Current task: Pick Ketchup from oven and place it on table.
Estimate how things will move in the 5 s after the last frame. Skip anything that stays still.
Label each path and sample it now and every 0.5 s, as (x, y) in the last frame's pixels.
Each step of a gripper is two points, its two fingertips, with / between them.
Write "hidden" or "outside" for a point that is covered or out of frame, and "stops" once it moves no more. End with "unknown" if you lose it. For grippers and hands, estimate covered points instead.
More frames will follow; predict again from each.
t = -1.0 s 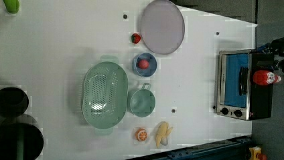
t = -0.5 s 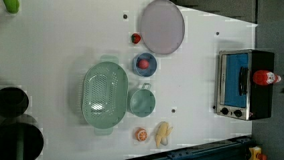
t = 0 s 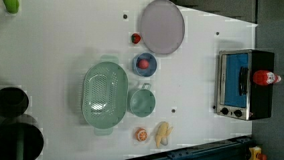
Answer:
red ketchup bottle: (266, 78) (266, 78) (266, 78) (266, 78) (266, 77) (270, 78) (275, 79) (282, 72) (273, 55) (242, 68) (210, 80)
robot gripper: outside outside outside (273, 70)/(273, 89) (265, 70)/(266, 87) (270, 71)/(271, 87) (275, 72)/(276, 87) outside (269, 50)/(283, 61) (237, 64)/(250, 74) (205, 77)/(216, 87)

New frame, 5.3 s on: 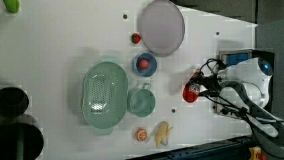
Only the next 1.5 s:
red ketchup bottle: (193, 87) (190, 86) (187, 85) (184, 84)

